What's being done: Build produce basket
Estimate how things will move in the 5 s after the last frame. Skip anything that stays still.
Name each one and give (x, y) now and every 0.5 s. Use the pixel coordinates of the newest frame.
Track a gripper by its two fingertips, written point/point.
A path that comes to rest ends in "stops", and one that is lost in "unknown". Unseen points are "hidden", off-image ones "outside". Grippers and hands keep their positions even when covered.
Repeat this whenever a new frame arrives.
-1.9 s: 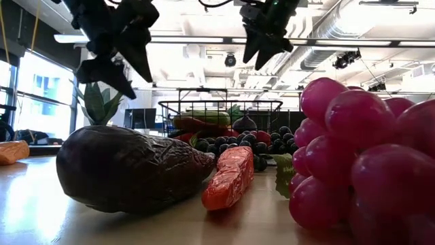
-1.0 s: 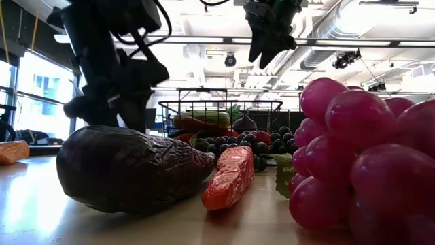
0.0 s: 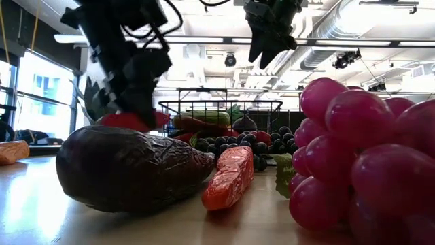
red chili pepper: (132, 122) (168, 73) (180, 73) (191, 77) (196, 98) (197, 110) stops
robot's left gripper: (149, 132)/(153, 130) (181, 73)/(185, 69) (191, 56)/(194, 54) (201, 71)/(204, 70) (205, 89)/(209, 90) (202, 88)/(207, 90) (188, 59)/(194, 57) (169, 62)/(173, 53) (152, 70)/(155, 61) (134, 81)/(137, 72) (134, 81)/(136, 73)
robot's right gripper: (251, 62)/(260, 68) (250, 62)/(261, 69) (249, 62)/(262, 69) (247, 58)/(262, 66) (247, 57)/(262, 65) (246, 51)/(261, 61) (246, 42)/(261, 55) (251, 15)/(273, 35) outside/(280, 24) (224, 45)/(268, 74) (222, 117)/(270, 136)

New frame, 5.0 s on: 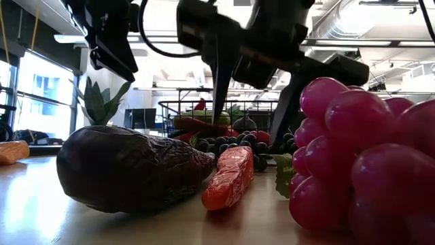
red-orange carrot: (230, 177) (230, 178) (254, 178) (184, 116) (186, 80) (189, 74) (187, 88) (186, 107) (185, 110) stops
dark purple eggplant: (131, 169) (147, 144) (164, 169) (117, 167) stops
robot's left gripper: (134, 81)/(136, 73) (134, 81)/(135, 73) (134, 80)/(133, 73) (129, 83)/(125, 77) (127, 84)/(121, 79) (126, 86)/(127, 80) (127, 85)/(132, 79) (127, 86)/(133, 79) (127, 86)/(133, 79) (126, 85)/(129, 77) (121, 85)/(122, 71)
robot's right gripper: (222, 120)/(270, 138) (225, 160)/(272, 172) (243, 171)/(263, 175) (194, 116)/(206, 121) (186, 79)/(194, 83) (187, 63)/(192, 66) (186, 81)/(191, 84) (188, 102)/(194, 106) (186, 93)/(198, 101) (188, 73)/(201, 80) (179, 40)/(194, 49)

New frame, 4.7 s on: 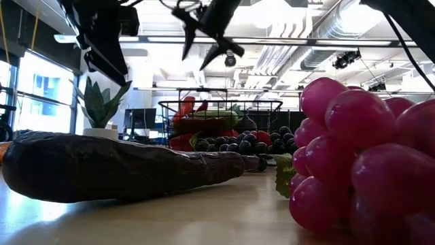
dark purple eggplant: (119, 167) (119, 167) (119, 167) (119, 167) (119, 167) (119, 167) (119, 167) (119, 167) (118, 167) (115, 166) (109, 165)
robot's left gripper: (124, 85)/(126, 75) (121, 80)/(121, 63) (123, 59)/(124, 31) (129, 70)/(131, 43) (152, 85)/(159, 55) (160, 73)/(164, 31) (184, 50)/(192, 13) (181, 125)/(188, 101) (184, 144)/(193, 125) (180, 180)/(188, 172) (168, 186)/(168, 184)
robot's right gripper: (184, 62)/(199, 70) (178, 26)/(193, 36) (189, 16)/(204, 28) (218, 27)/(233, 35) (222, 34)/(237, 40) (224, 35)/(238, 40) stops

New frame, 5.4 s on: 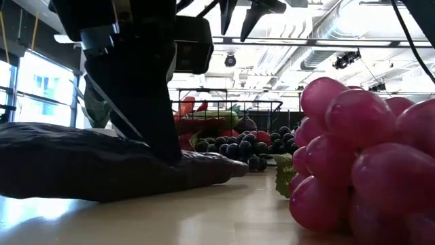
dark purple eggplant: (101, 164) (96, 163) (102, 153) (147, 106) (172, 73) (184, 66) (181, 79) (179, 98) (177, 104) stops
robot's left gripper: (161, 192)/(160, 187) (149, 198)/(144, 197) (143, 187)/(139, 188) (172, 116)/(171, 114) (190, 78)/(190, 76) (199, 68)/(201, 65) (191, 85)/(194, 83) (189, 100)/(193, 99) (186, 103)/(194, 99) (186, 96)/(196, 92) (177, 78)/(185, 75)
robot's right gripper: (225, 35)/(241, 41) (225, 34)/(240, 39) (226, 34)/(241, 39) (230, 26)/(247, 32) (236, 20)/(252, 25) (237, 21)/(252, 26) (240, 30)/(253, 32) (245, 41)/(256, 41) (247, 43)/(257, 44) (248, 39)/(258, 40) (244, 34)/(256, 38)

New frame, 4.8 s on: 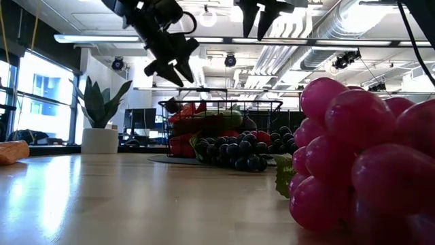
light orange carrot: (10, 152) (10, 152) (10, 152) (10, 152) (10, 152) (10, 152) (10, 152) (10, 152) (17, 151) (38, 146) (88, 119)
robot's left gripper: (183, 86)/(192, 83) (162, 66)/(169, 62) (135, 61)/(139, 54) (93, 59)/(77, 50) (62, 52)/(29, 42) (20, 103)/outside (14, 140)/outside (11, 159)/outside (11, 165)/outside (35, 157)/(27, 157) (91, 128)/(85, 128)
robot's right gripper: (246, 38)/(257, 40) (242, 29)/(255, 34) (239, 19)/(253, 25) (239, 9)/(253, 18) (240, 7)/(253, 17) (240, 6)/(253, 16) (240, 6)/(253, 16) (240, 6)/(253, 16) (240, 6)/(253, 16) (240, 1)/(254, 12) outside/(256, 4)

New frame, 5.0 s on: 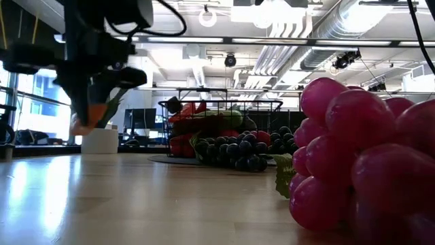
light orange carrot: (88, 119) (140, 89) (174, 76) (182, 87) (190, 98) (195, 106) stops
robot's left gripper: (91, 128)/(85, 128) (151, 84)/(149, 84) (193, 59)/(193, 58) (202, 65)/(203, 63) (203, 87)/(205, 84) (201, 91)/(207, 83) (207, 73)/(212, 65) (200, 53)/(204, 46) (191, 36)/(195, 30) stops
robot's right gripper: outside/(256, 4) outside/(263, 7) outside/(262, 8) (242, 6)/(259, 16) (242, 13)/(258, 22) (242, 13)/(258, 22) (245, 2)/(261, 14) (247, 8)/(265, 20) (282, 55)/(296, 60) (301, 73)/(315, 80) (284, 102)/(297, 110)

